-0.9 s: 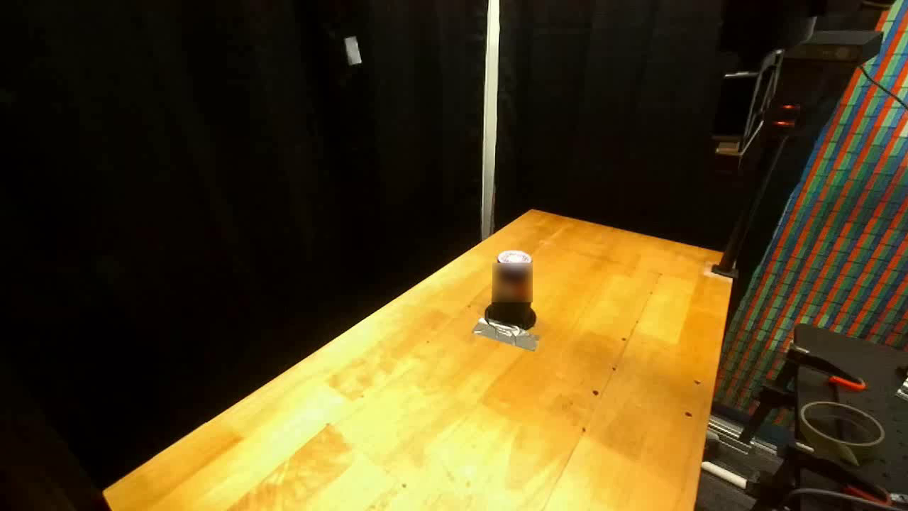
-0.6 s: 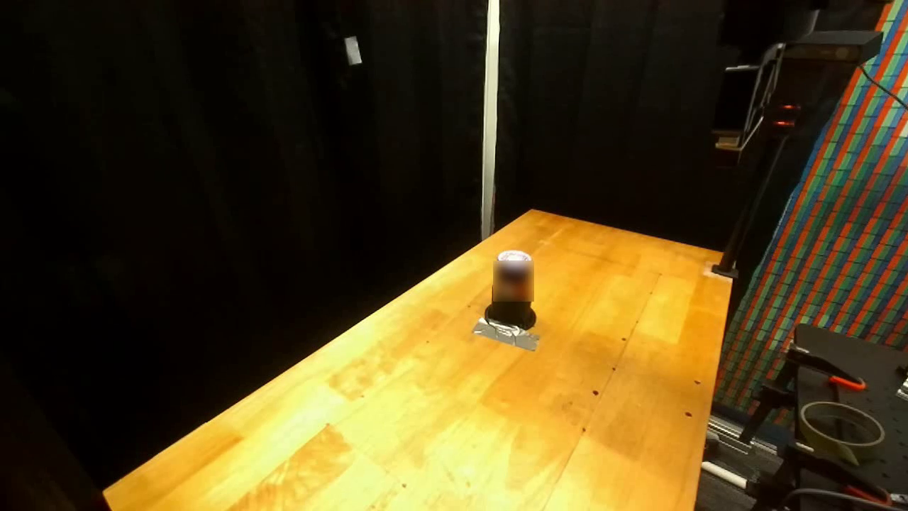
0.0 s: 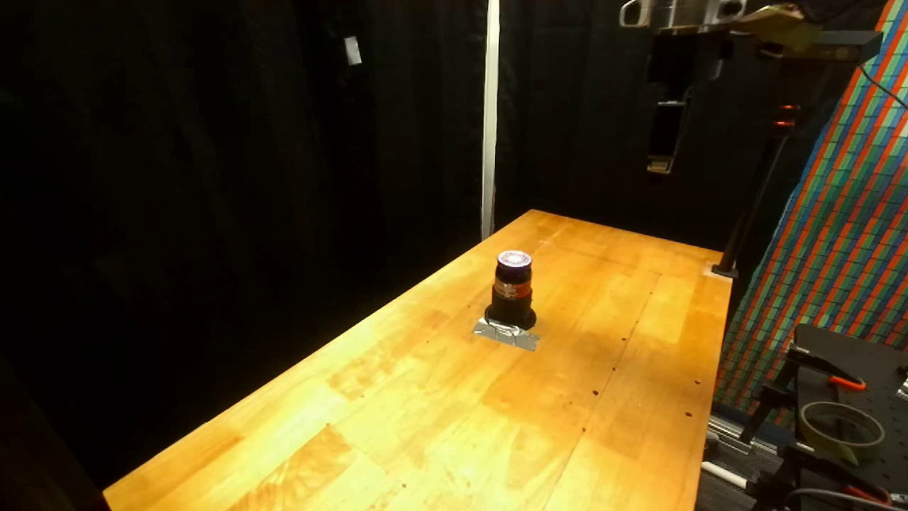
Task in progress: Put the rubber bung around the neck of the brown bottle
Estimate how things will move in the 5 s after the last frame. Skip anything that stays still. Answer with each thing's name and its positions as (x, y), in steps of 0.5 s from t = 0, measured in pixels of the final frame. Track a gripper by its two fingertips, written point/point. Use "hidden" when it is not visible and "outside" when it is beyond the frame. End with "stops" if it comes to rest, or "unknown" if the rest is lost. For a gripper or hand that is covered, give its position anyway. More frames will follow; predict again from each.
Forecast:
rubber band: (512, 257) (512, 257) (512, 257) (512, 257) (512, 258) (512, 260) (512, 260) (516, 269) (522, 277) (527, 279) (533, 282)
gripper: (667, 159)/(659, 182) (569, 201)/(563, 220) (532, 235)/(522, 253) (512, 238)/(500, 256) (510, 247)/(497, 267) (514, 260)/(503, 280) (515, 258)/(509, 277) (526, 262)/(522, 281) (531, 266)/(526, 287) (542, 268)/(533, 291) (563, 276)/(557, 297)

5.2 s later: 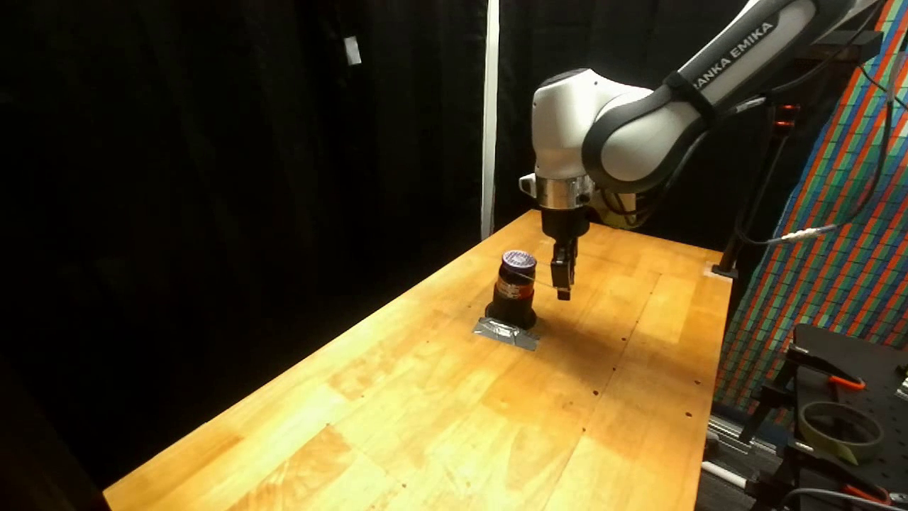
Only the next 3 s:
rubber band: (535, 282) (542, 284) (542, 280) (540, 255) (556, 255) (579, 274) (583, 260)
gripper: (568, 282)/(564, 298) (581, 296)/(581, 300) (580, 284)/(579, 290) (560, 241)/(559, 246) (560, 236)/(558, 240) (585, 253)/(581, 273) (591, 207)/(582, 243)

